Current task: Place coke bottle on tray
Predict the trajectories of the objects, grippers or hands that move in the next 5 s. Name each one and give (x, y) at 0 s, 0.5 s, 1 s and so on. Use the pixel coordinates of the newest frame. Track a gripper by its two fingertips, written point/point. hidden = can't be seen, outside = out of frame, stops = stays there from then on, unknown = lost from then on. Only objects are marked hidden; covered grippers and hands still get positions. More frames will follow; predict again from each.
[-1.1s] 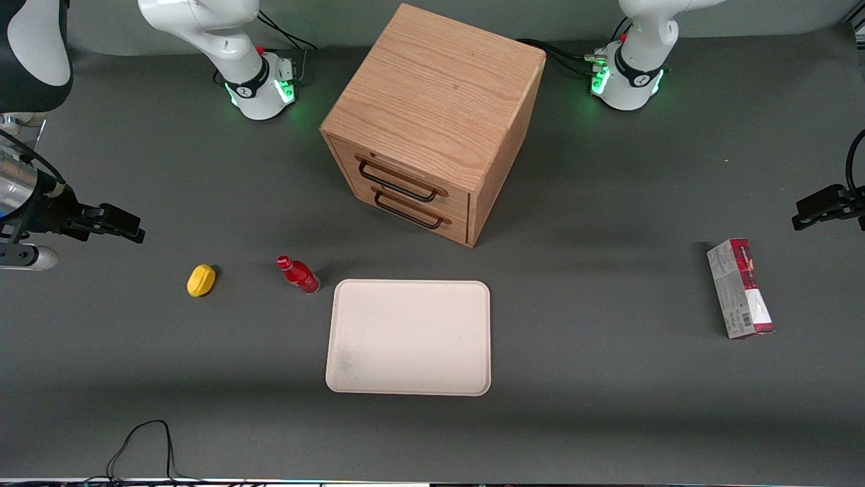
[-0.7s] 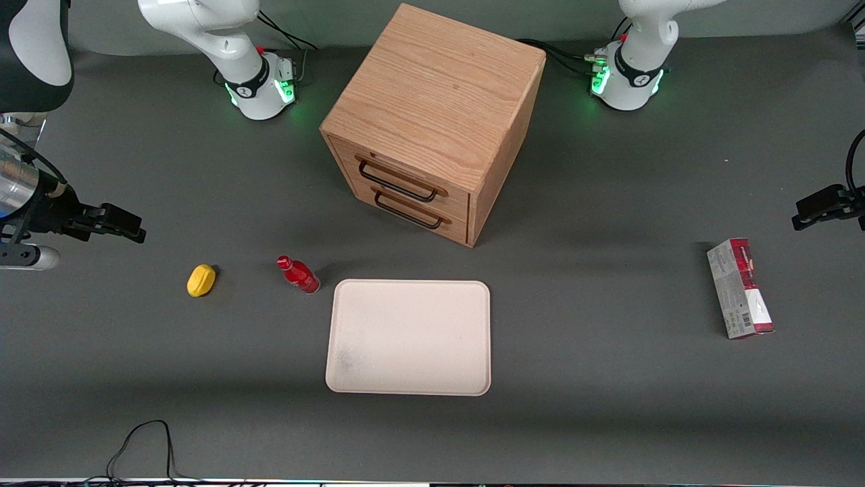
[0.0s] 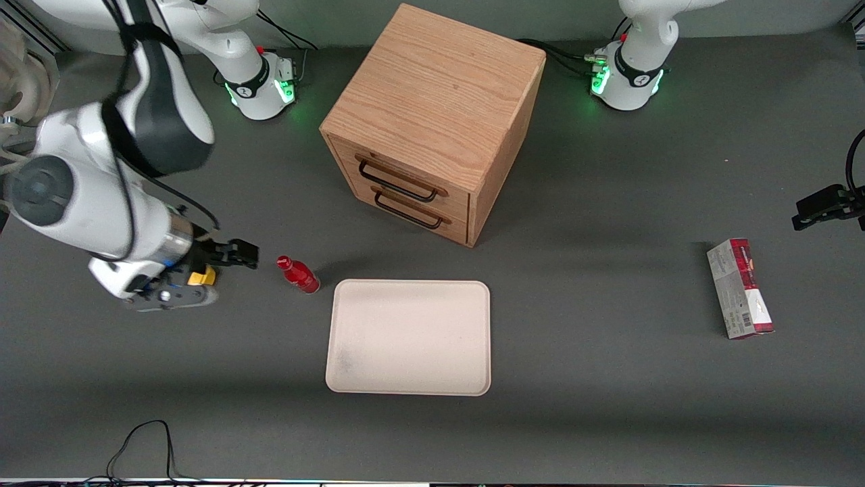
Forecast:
red coke bottle: (299, 275) (299, 275) (299, 275) (299, 275) (299, 275) (299, 276) (296, 285) (291, 302) (286, 320) (297, 338) (332, 359)
gripper: (208, 269)/(254, 264) (256, 280)/(298, 275) (264, 275)/(304, 270) (268, 268)/(307, 264) (275, 268)/(303, 264) (282, 268)/(295, 266) (276, 274)/(289, 273) (267, 288)/(281, 287) (255, 310)/(271, 310) (274, 332)/(290, 331) (316, 353)/(331, 352)

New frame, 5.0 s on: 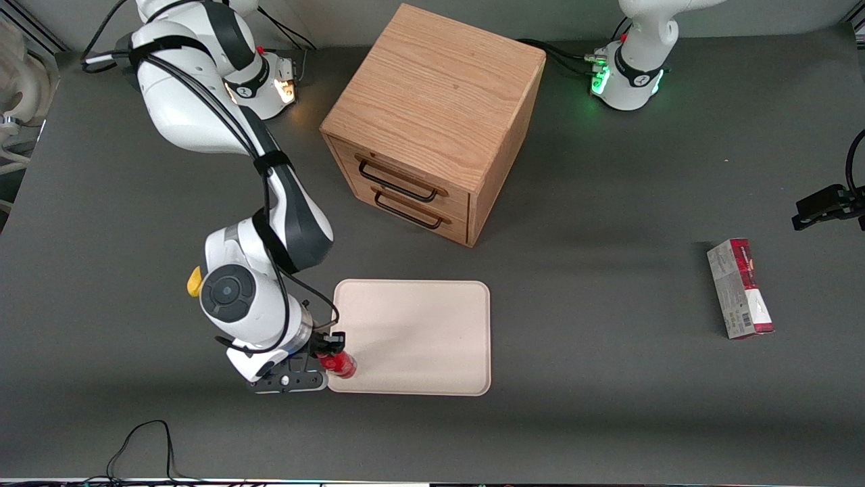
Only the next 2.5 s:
gripper: (317, 353)/(332, 353) (319, 355)/(335, 354) (315, 354)/(352, 351) (299, 360)/(343, 357) (221, 323)/(271, 323) (168, 266)/(219, 266)

